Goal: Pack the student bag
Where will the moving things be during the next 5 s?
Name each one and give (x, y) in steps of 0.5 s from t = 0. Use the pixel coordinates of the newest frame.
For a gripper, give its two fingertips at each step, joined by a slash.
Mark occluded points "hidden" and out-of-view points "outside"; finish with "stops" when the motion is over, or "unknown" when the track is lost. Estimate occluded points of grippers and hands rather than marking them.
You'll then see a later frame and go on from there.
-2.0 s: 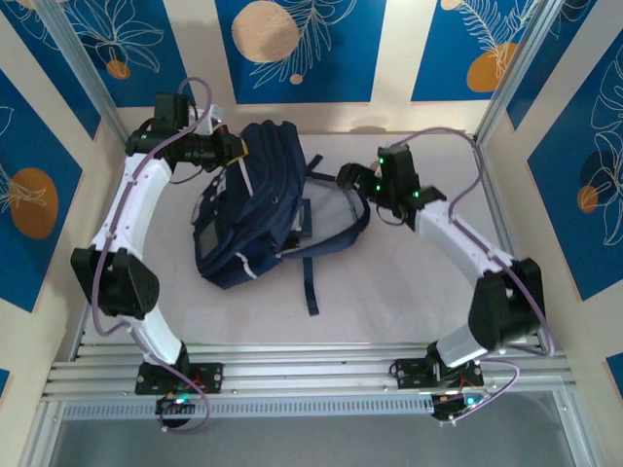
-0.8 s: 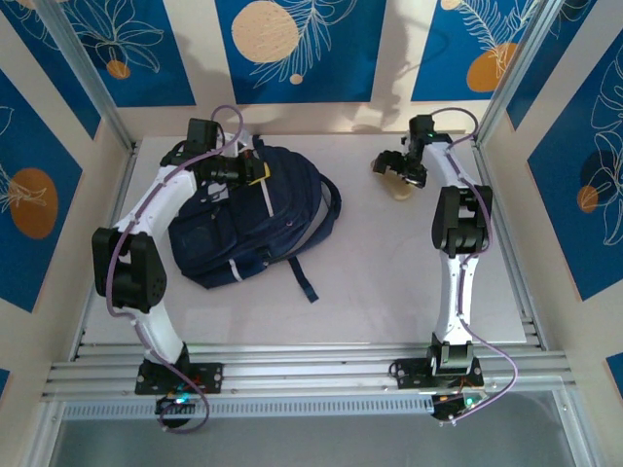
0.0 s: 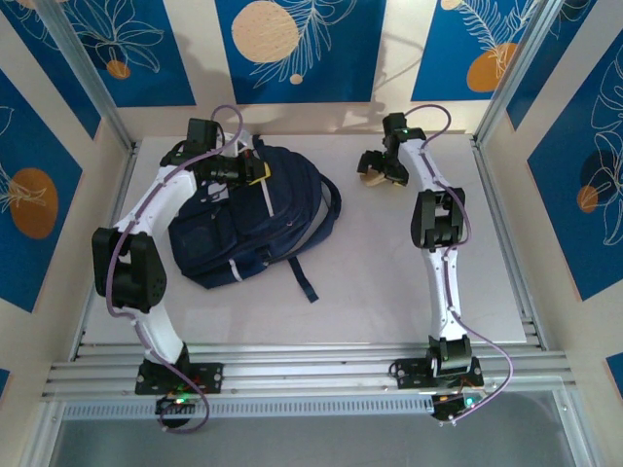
navy blue backpack: (253, 216) (253, 216) (253, 216) (253, 216) (254, 217) (256, 217) (263, 218) (276, 218) (280, 216) stops
tan oblong case: (381, 174) (383, 172) (384, 172) (383, 172) (383, 176) (383, 182) (378, 195) (364, 216) (347, 228) hidden (310, 228)
robot's left gripper: (269, 174)/(269, 174) (270, 174)/(270, 174) (270, 175)/(270, 175) (272, 174)/(272, 174) (272, 174)/(272, 174) (273, 175)/(273, 175) (292, 180)/(292, 180) (298, 180)/(298, 180) (300, 176)/(300, 176) (296, 173)/(296, 173) (286, 166)/(286, 166)
robot's right gripper: (365, 172)/(393, 180) (373, 165)/(398, 179) (380, 157)/(401, 177) (374, 150)/(393, 170) (365, 169)/(389, 178) (371, 174)/(385, 178) (375, 183)/(390, 190) (356, 223)/(370, 231) (333, 228)/(345, 235) (273, 213)/(289, 220) (272, 217)/(296, 224)

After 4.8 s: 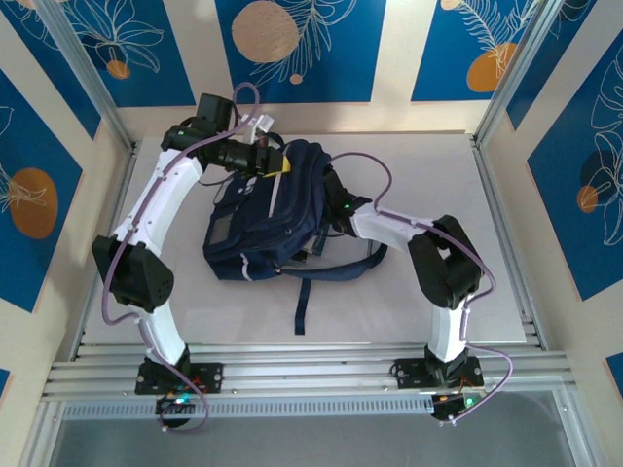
navy blue backpack: (282, 216) (282, 216) (290, 225) (293, 230) (292, 230) (295, 230) (326, 221) (329, 219) (323, 219) (311, 213) (310, 211)
robot's left gripper: (290, 169)/(290, 169) (286, 167)/(286, 167) (296, 191)/(303, 190) (261, 222)/(276, 220) (238, 289)/(247, 283) (245, 279)/(257, 271) (257, 220)/(273, 214) (223, 209)/(242, 203) (243, 284)/(260, 280) (233, 277)/(252, 273) (243, 273)/(262, 270)
robot's right gripper: (266, 214)/(289, 223) (280, 222)/(306, 229) (365, 208)/(386, 223) (367, 193)/(391, 209) (366, 205)/(380, 216) (361, 234)/(376, 242) (321, 285)/(337, 288) (295, 266)/(319, 265) (366, 250)/(385, 260) (296, 262)/(307, 266) (318, 232)/(338, 234)

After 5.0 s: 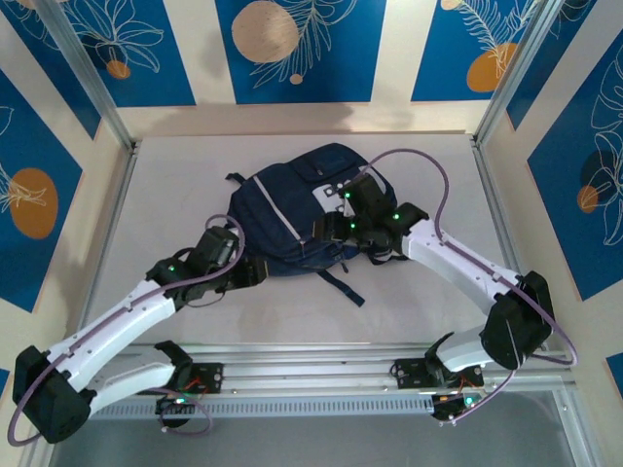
navy blue backpack: (310, 211) (309, 211) (301, 209) (295, 205) (294, 201) (295, 201) (299, 202) (307, 202) (313, 202) stops
robot's left gripper: (243, 274)/(262, 270) (231, 276)/(249, 272) (233, 278)/(252, 276) (258, 278)/(278, 278) (287, 268)/(306, 272) (298, 262)/(315, 266) (306, 261)/(306, 261) (308, 263)/(308, 263) (292, 272)/(293, 272) (310, 271)/(327, 275) (315, 262)/(332, 267)
robot's right gripper: (318, 232)/(338, 234) (281, 226)/(298, 223) (273, 225)/(273, 225) (270, 188)/(270, 188) (272, 184)/(272, 184) (273, 187)/(273, 187) (273, 191)/(273, 191) (285, 193)/(286, 193) (295, 197)/(295, 197) (297, 190)/(297, 190) (296, 191)/(296, 191)

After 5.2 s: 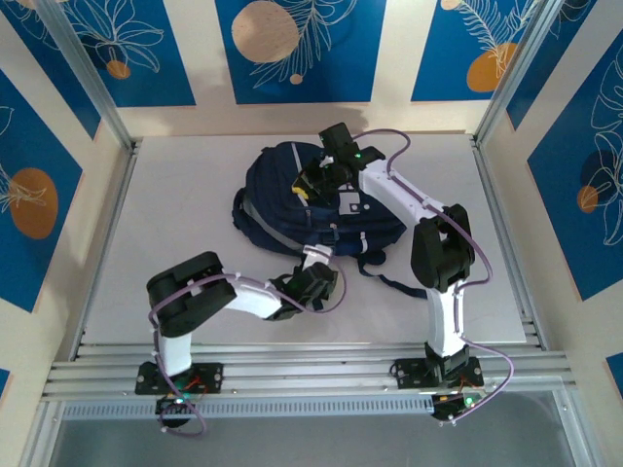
navy blue backpack: (315, 201) (315, 202) (315, 202) (316, 202) (317, 202) (318, 203) (319, 204) (320, 205) (321, 206) (324, 210) (326, 217)
robot's left gripper: (318, 267)/(332, 271) (325, 263)/(340, 268) (327, 260)/(328, 260) (322, 263)/(322, 263) (320, 264)/(320, 264) (311, 265)/(311, 265) (303, 264)/(303, 264) (293, 261)/(293, 261) (280, 258)/(280, 258) (270, 258)/(270, 258) (277, 273)/(277, 273)
robot's right gripper: (297, 190)/(297, 191) (297, 194)/(297, 194) (296, 195)/(296, 195) (298, 195)/(299, 195) (301, 194)/(301, 194) (304, 197)/(304, 197) (305, 198)/(305, 198) (308, 200)/(308, 200) (307, 201)/(307, 201) (300, 211)/(300, 211) (308, 232)/(322, 227)

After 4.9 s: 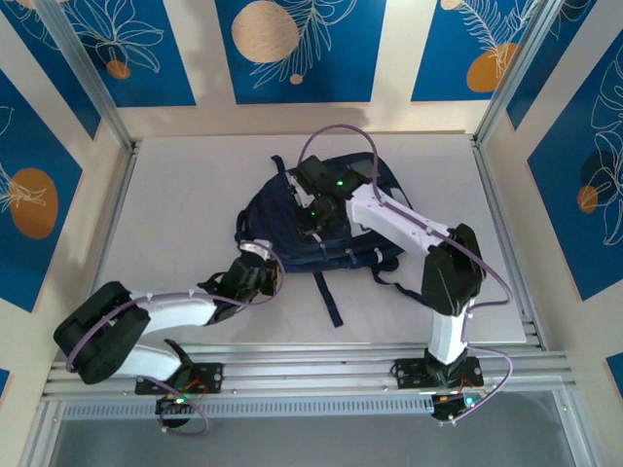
navy blue backpack: (325, 217) (330, 219) (335, 220) (336, 221) (337, 221) (340, 223) (343, 225) (347, 226) (343, 215) (332, 205) (335, 205)
robot's left gripper: (273, 268)/(273, 268) (293, 289)/(293, 289) (319, 298)/(319, 298) (326, 300)/(326, 300) (326, 300)/(326, 300) (318, 298)/(318, 298) (300, 290)/(300, 290) (284, 286)/(284, 286) (289, 284)/(289, 284) (309, 280)/(309, 280) (328, 284)/(328, 284)
robot's right gripper: (304, 226)/(307, 225) (339, 239)/(357, 242) (349, 282)/(361, 296) (343, 273)/(350, 286) (343, 279)/(350, 290) (348, 280)/(348, 280) (357, 283)/(357, 283) (372, 280)/(372, 280) (381, 254)/(382, 255) (372, 231)/(388, 245) (356, 265)/(368, 280)

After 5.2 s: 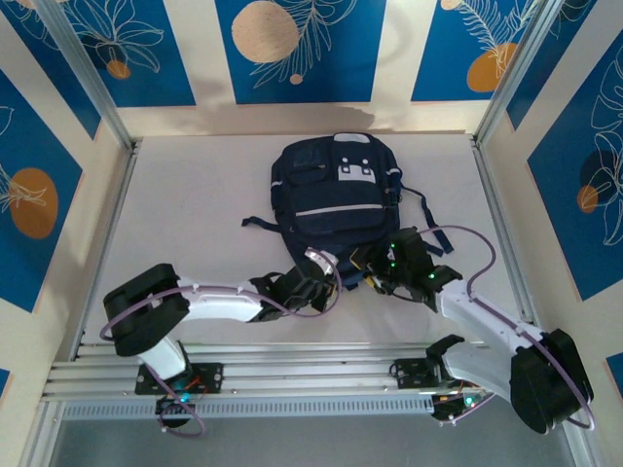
navy blue backpack: (336, 204) (336, 204) (335, 205) (335, 206) (336, 210) (339, 214) (342, 218) (342, 219) stops
robot's left gripper: (332, 285)/(332, 285) (332, 286)/(332, 286) (322, 283)/(322, 283) (312, 278)/(312, 278) (303, 278)/(303, 278) (298, 277)/(298, 277) (287, 275)/(287, 275) (283, 271)/(283, 271) (275, 268)/(275, 268) (276, 266)/(277, 267) (277, 269)/(291, 278)
robot's right gripper: (353, 259)/(364, 273) (346, 256)/(352, 264) (347, 259)/(348, 259) (350, 260)/(350, 260) (354, 263)/(354, 264) (364, 267)/(364, 267) (374, 271)/(374, 271) (376, 272)/(376, 272) (378, 274)/(379, 274) (379, 274)/(382, 276) (379, 275)/(383, 278)

